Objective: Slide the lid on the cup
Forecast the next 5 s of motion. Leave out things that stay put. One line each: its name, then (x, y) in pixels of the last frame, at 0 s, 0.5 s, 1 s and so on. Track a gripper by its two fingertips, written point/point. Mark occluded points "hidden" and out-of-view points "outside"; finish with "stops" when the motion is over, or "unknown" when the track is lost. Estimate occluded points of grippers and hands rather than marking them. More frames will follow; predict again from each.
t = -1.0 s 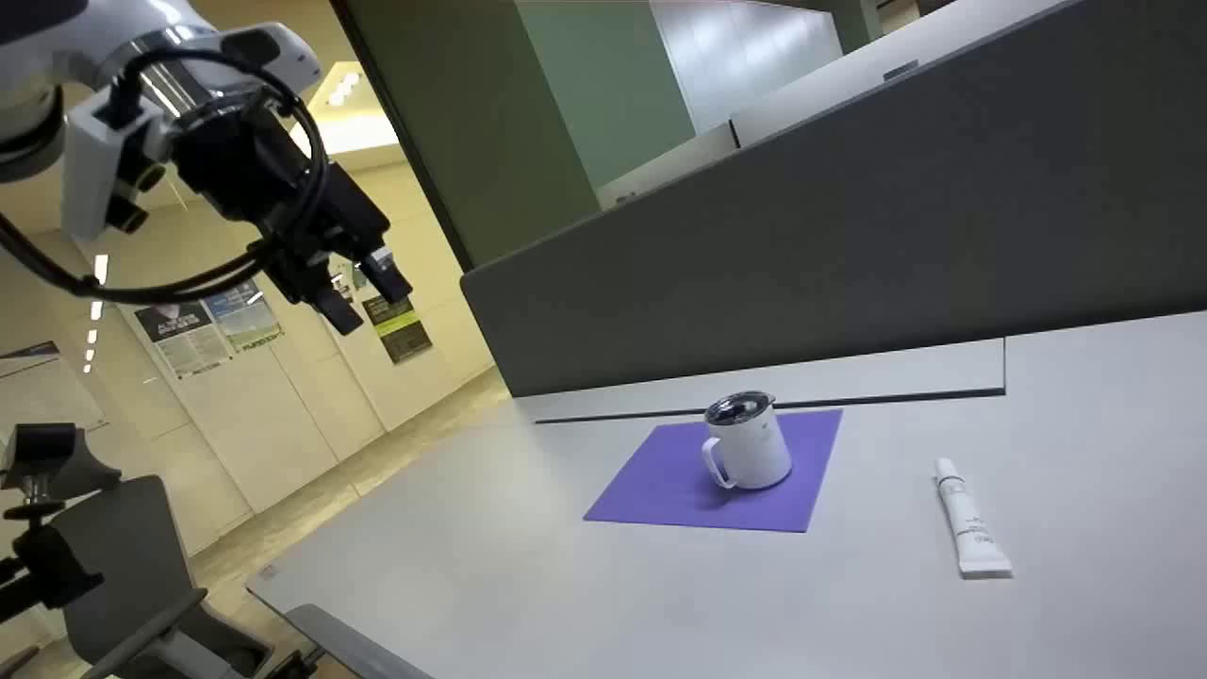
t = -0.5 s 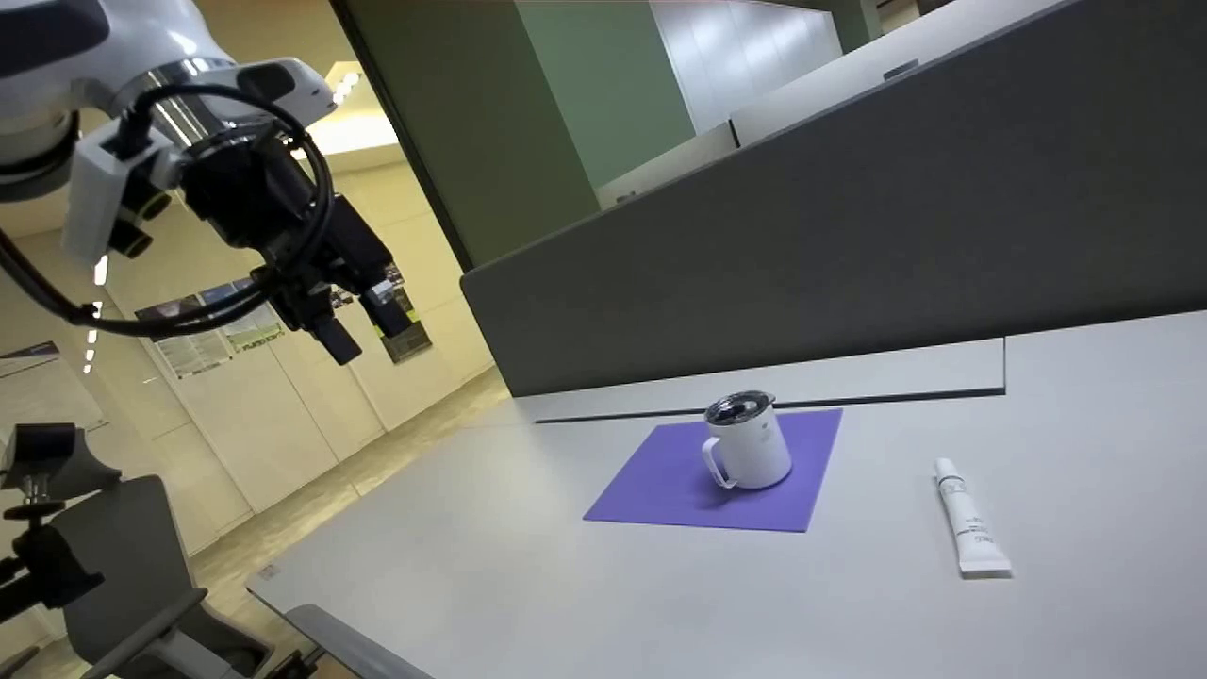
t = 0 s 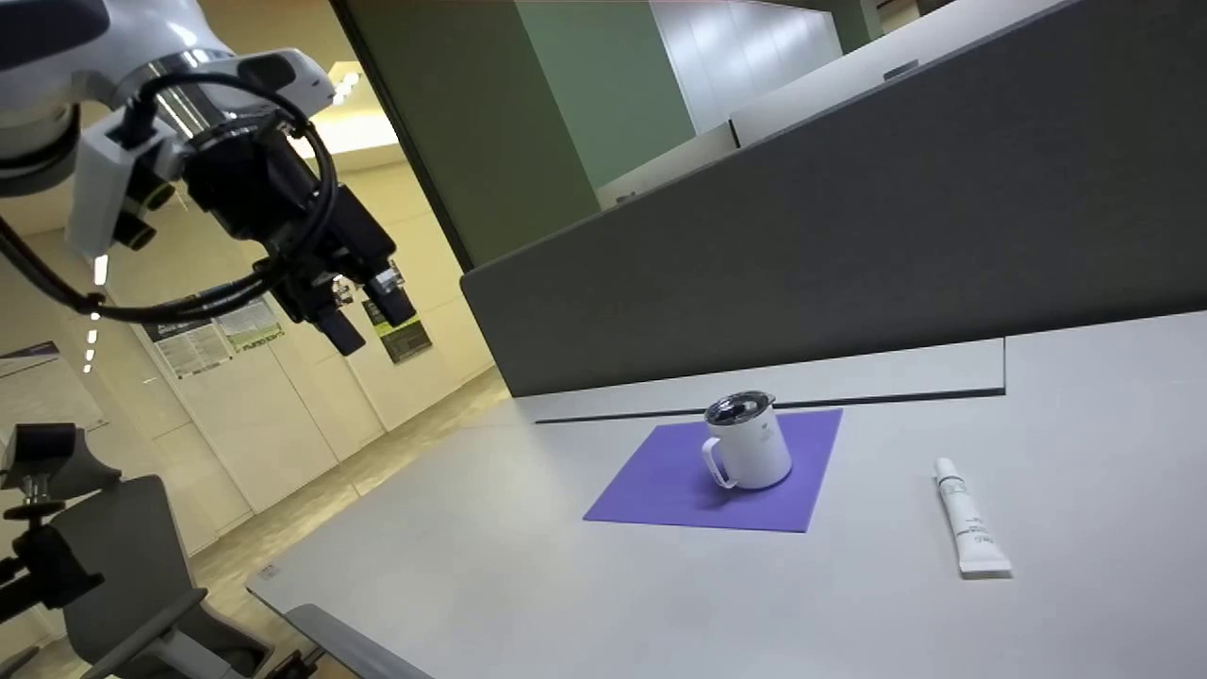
black two-finger gripper: (353, 349)/(402, 319) (480, 315)/(523, 288) (599, 306)/(623, 290) (678, 310)/(686, 306) (688, 317)/(695, 313) (711, 346)/(719, 342) (726, 375)/(733, 371) (734, 396)/(741, 392) stops

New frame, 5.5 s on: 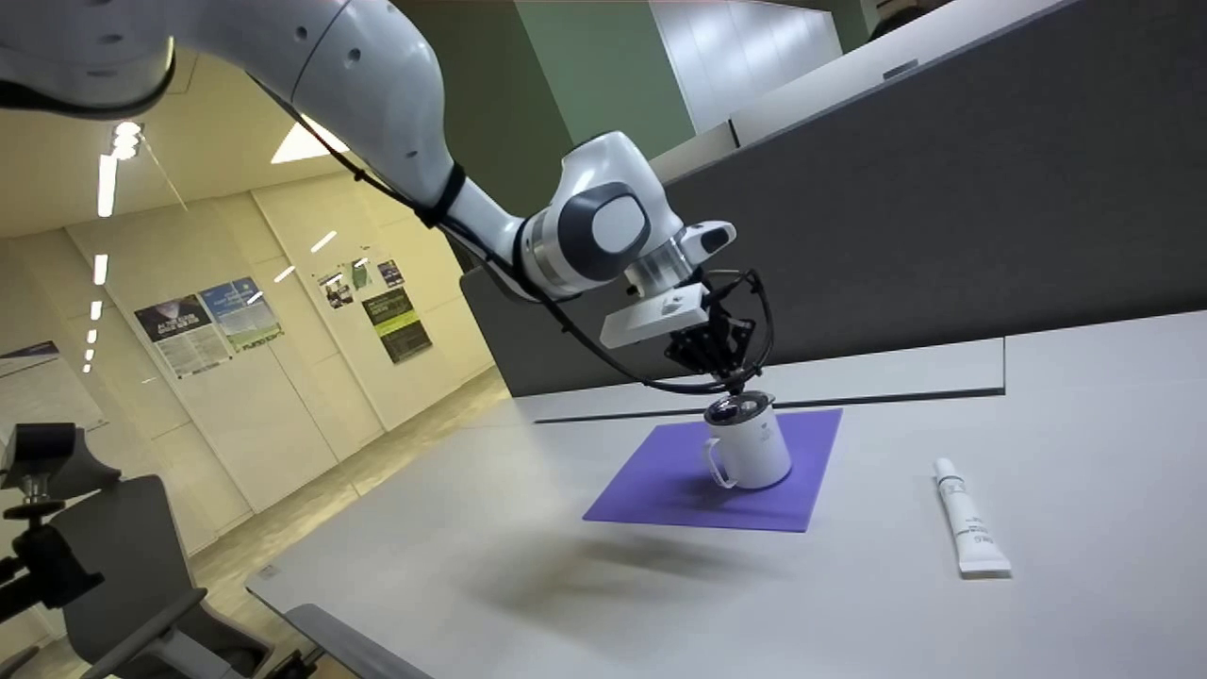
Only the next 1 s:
black two-finger gripper: (732, 396)/(741, 392) (697, 302)/(716, 296) (654, 275)/(703, 260)

